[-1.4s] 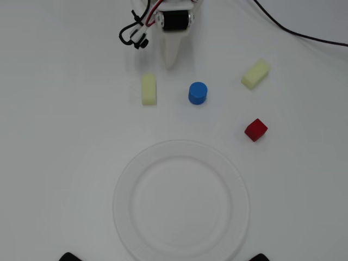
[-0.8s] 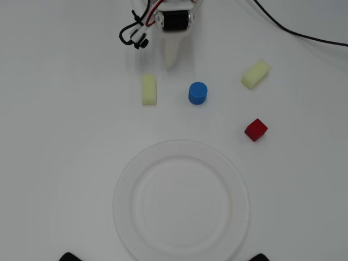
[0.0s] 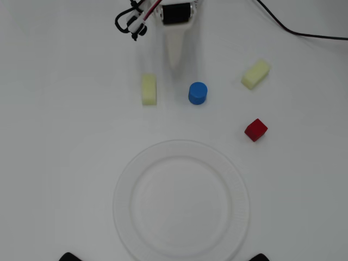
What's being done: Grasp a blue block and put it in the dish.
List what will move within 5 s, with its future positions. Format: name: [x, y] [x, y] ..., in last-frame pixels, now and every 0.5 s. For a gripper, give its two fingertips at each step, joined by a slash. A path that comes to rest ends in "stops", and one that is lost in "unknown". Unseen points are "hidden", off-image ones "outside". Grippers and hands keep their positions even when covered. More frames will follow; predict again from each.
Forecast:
blue cylindrical block: [198, 93] [198, 93] [197, 93] [188, 94] [174, 120] [167, 158] [170, 164] [170, 170] stops
gripper: [172, 45]/[174, 59] [196, 63]/[206, 97] [198, 79]/[205, 105] [196, 84]/[198, 90] [175, 113]/[178, 115] [172, 162]/[173, 167] [175, 162]/[178, 169] [175, 152]/[183, 176] [180, 76]/[191, 88] [179, 67]/[187, 81] [177, 62]/[182, 81]

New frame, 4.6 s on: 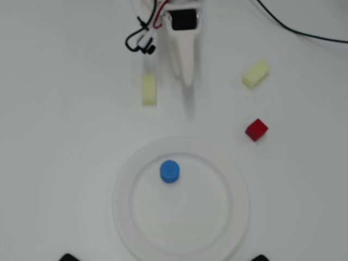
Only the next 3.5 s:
gripper: [179, 67]/[186, 83] [177, 61]/[179, 71] [176, 55]/[176, 55] stops

